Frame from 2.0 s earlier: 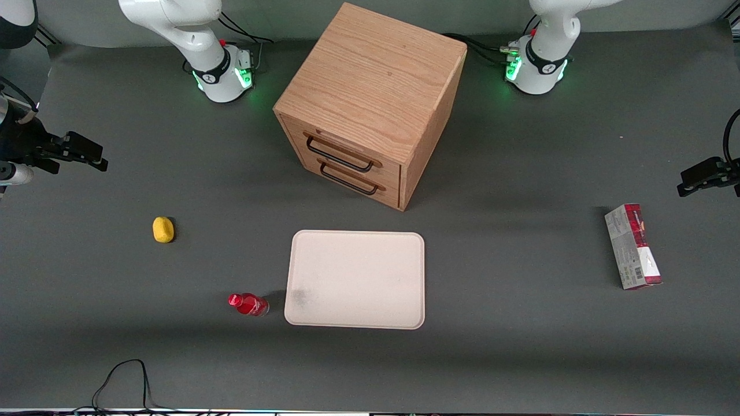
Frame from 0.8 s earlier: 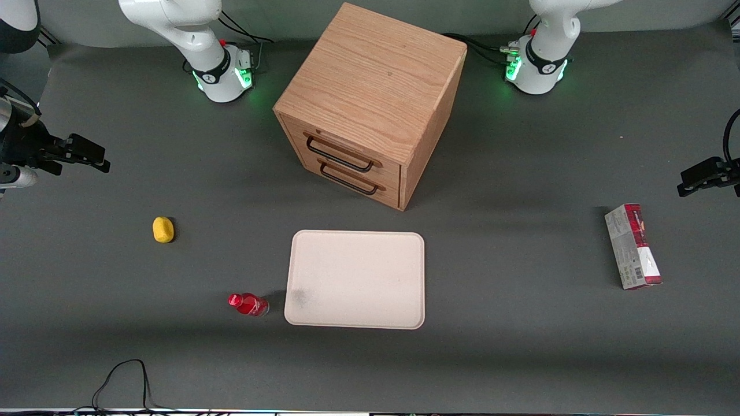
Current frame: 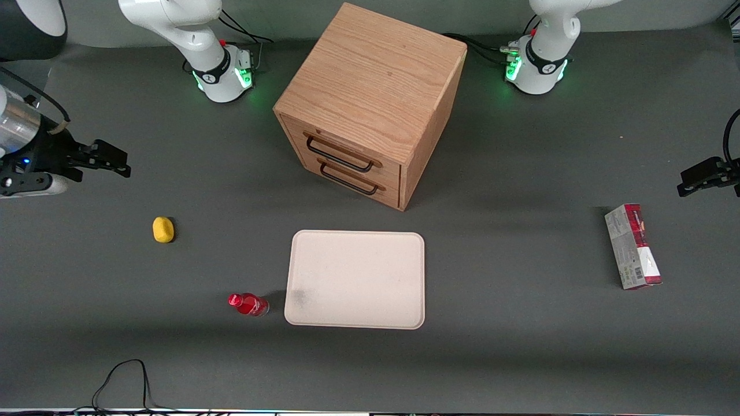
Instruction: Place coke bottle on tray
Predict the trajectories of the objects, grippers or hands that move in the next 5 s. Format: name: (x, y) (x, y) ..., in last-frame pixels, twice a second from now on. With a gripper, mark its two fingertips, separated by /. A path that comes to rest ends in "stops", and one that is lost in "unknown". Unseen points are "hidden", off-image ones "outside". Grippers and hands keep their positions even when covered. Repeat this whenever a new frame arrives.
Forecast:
red coke bottle: (250, 304) (250, 304) (250, 304) (250, 304) (250, 304) (250, 304) (250, 304) (250, 304) (249, 304) (246, 303) (218, 278)
gripper: (85, 178)/(129, 174) (137, 193)/(182, 190) (149, 220)/(195, 216) (163, 258)/(207, 254) (173, 278)/(216, 275) (200, 299)/(239, 296) (216, 303)/(252, 300) (218, 303)/(253, 301) (228, 303)/(248, 301) (233, 303)/(244, 302) (201, 279)/(215, 278)

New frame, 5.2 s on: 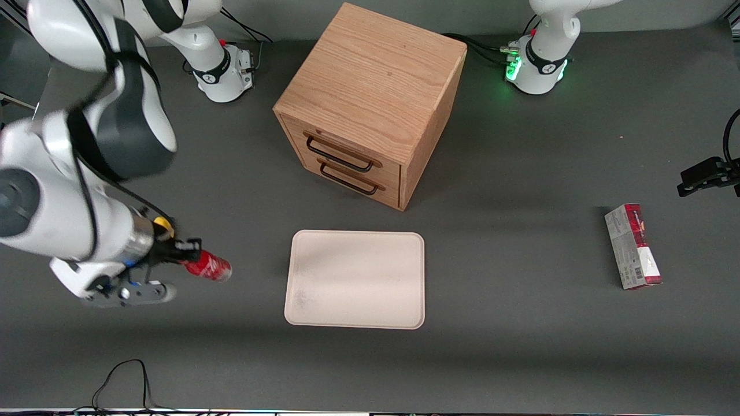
red coke bottle: (206, 266) (198, 239) (230, 235) (272, 235) (285, 264) (296, 287) stops
gripper: (184, 262)/(199, 261) (161, 227)/(177, 225) (218, 217)/(234, 215) (250, 223)/(265, 221) (274, 269)/(288, 267) (283, 283)/(296, 282) (287, 287)/(299, 285) (275, 289)/(310, 284) (249, 260)/(290, 255) (196, 190)/(244, 186) (131, 175)/(178, 176)

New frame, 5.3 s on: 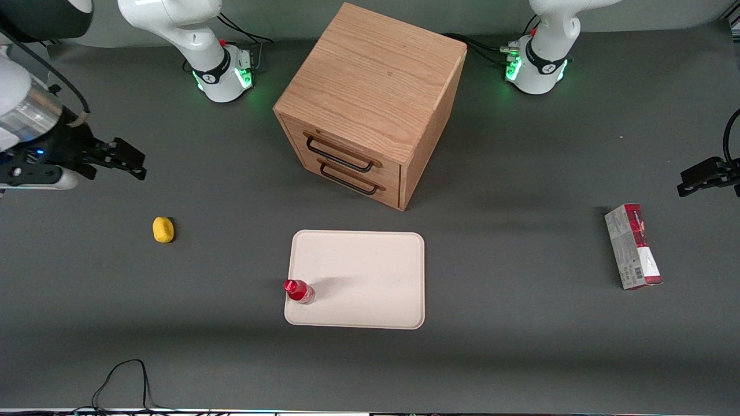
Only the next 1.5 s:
gripper: (99, 176)/(144, 177) (78, 175)/(124, 175) (62, 170)/(107, 172) (63, 168)/(109, 169)

